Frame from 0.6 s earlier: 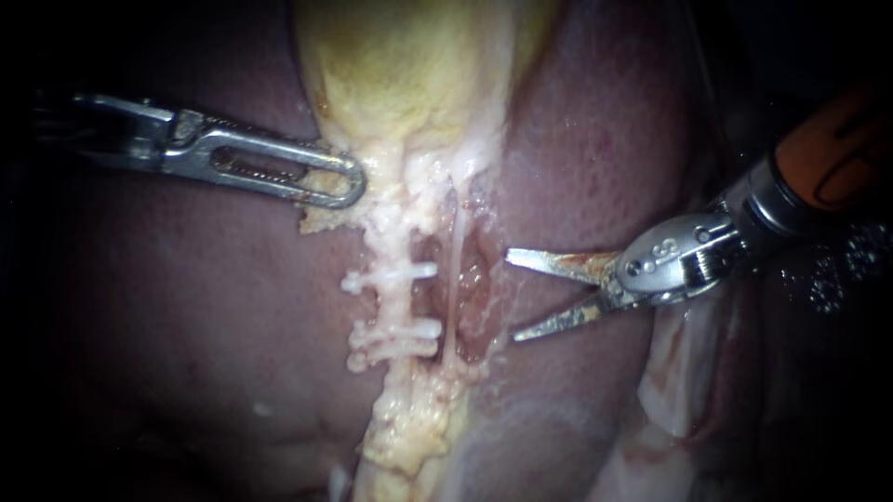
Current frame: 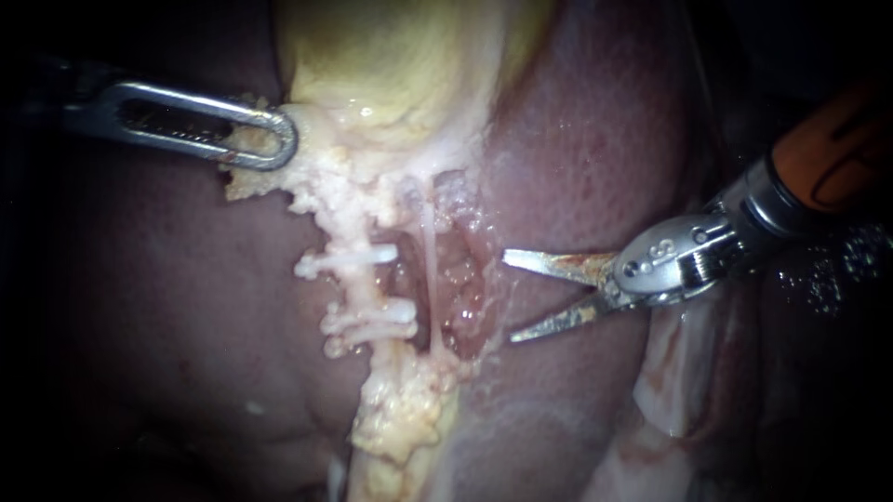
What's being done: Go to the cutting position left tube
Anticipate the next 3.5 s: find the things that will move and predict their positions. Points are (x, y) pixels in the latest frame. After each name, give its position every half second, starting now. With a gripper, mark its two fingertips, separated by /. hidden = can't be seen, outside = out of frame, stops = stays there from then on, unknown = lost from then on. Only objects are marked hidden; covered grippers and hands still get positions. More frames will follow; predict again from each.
white duct with clips: (360, 282) (361, 282) (361, 282) (361, 282) (361, 282) (355, 287) (346, 300) (339, 310)
right gripper (curved scissors): (504, 257)/(511, 339) (447, 262)/(454, 340) (397, 268)/(404, 343) (371, 274)/(378, 349) (338, 278)/(345, 353) (284, 277)/(293, 350) (261, 296)/(271, 372) (248, 319)/(260, 398)

